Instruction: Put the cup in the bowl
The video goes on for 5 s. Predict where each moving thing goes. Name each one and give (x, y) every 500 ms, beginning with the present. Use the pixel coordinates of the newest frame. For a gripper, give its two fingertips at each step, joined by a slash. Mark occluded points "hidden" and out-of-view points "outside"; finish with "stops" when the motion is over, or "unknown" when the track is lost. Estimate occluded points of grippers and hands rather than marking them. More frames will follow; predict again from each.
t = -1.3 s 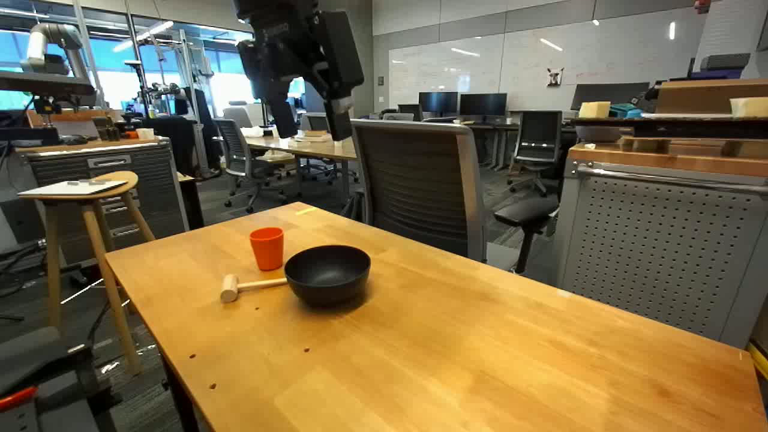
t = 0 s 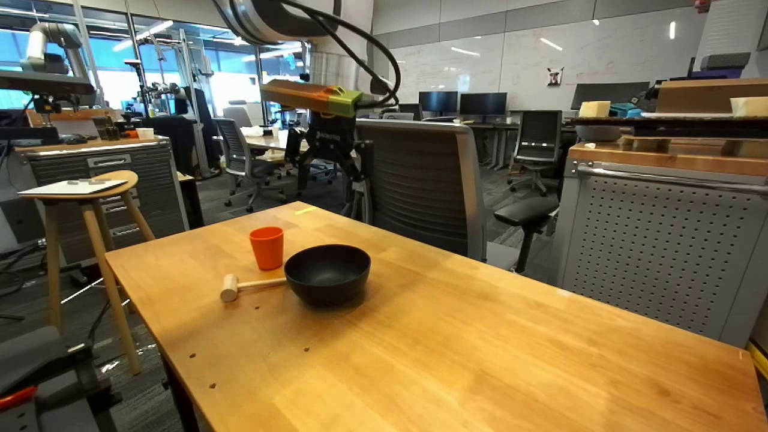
gripper: (349, 203)/(305, 192) (322, 226)/(283, 212) (319, 224)/(282, 214) (323, 232)/(288, 222) (325, 243)/(290, 233) (321, 238)/(285, 229) (316, 233)/(281, 223) (320, 236)/(286, 231) (315, 237)/(278, 232) (308, 239)/(270, 235) (303, 248)/(280, 247)

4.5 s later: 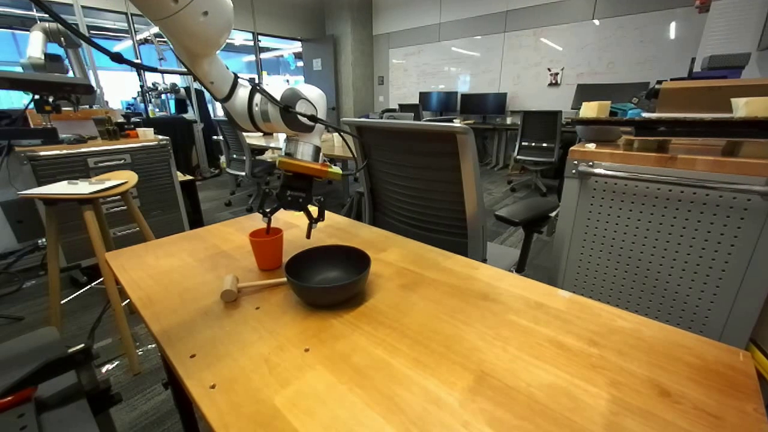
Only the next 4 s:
orange cup: (266, 248) (269, 248) (272, 247) (277, 243) (300, 242) (325, 241) (334, 246) (330, 256) (327, 265)
gripper: (308, 240)/(270, 236) (303, 249)/(281, 248) (291, 246)/(288, 246) (295, 243)/(292, 242) (332, 213)/(329, 213) (353, 224)/(350, 224) (351, 256)/(348, 255) (355, 263)/(337, 260) (386, 194)/(343, 194)

